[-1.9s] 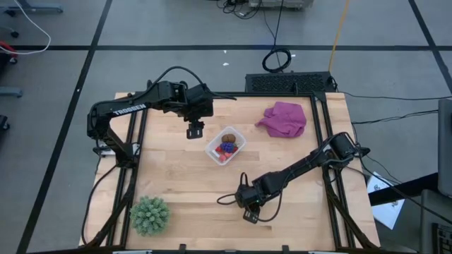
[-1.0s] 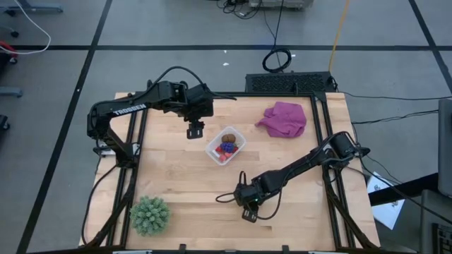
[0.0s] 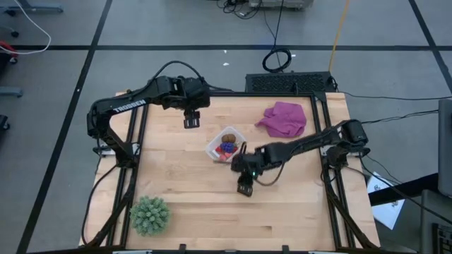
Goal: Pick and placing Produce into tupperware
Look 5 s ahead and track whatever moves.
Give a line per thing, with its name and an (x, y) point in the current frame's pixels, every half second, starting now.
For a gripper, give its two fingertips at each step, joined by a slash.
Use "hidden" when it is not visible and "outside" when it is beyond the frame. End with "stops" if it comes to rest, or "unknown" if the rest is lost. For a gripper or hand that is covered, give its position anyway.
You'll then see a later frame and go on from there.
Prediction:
robot's left gripper: (198, 100)/(199, 112) (187, 84)/(190, 96) (189, 81)/(192, 93) (189, 82)/(192, 93) (189, 82)/(192, 93) (189, 82)/(192, 93) (189, 82)/(192, 93) (191, 81)/(194, 92) (191, 80)/(194, 92) (191, 82)/(194, 93) (193, 96)/(195, 107)
robot's right gripper: (239, 186)/(240, 181) (230, 145)/(232, 141) (230, 140)/(232, 136) (235, 145)/(237, 141) (236, 146)/(237, 142) (235, 146)/(237, 142) (237, 147)/(239, 143) (237, 148)/(238, 144) (235, 148)/(237, 142) (228, 142)/(230, 136) (243, 130)/(244, 122)

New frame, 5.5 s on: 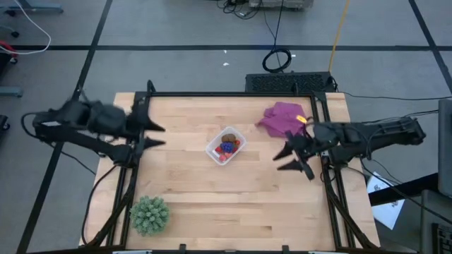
robot's left gripper: (168, 129)/(168, 141) (185, 159)/(185, 170) (191, 142)/(192, 152) (183, 134)/(183, 143) (182, 141)/(183, 151) (189, 146)/(190, 157) (185, 136)/(186, 145) (181, 144)/(181, 154) (179, 140)/(180, 150) (179, 149)/(178, 160) (179, 149)/(178, 160)
robot's right gripper: (276, 167)/(273, 159) (275, 179)/(272, 170) (270, 157)/(268, 149) (289, 150)/(284, 143) (286, 156)/(282, 149) (285, 158)/(281, 151) (285, 158)/(281, 151) (285, 158)/(281, 151) (283, 160)/(280, 153) (284, 159)/(280, 152) (287, 158)/(283, 150)

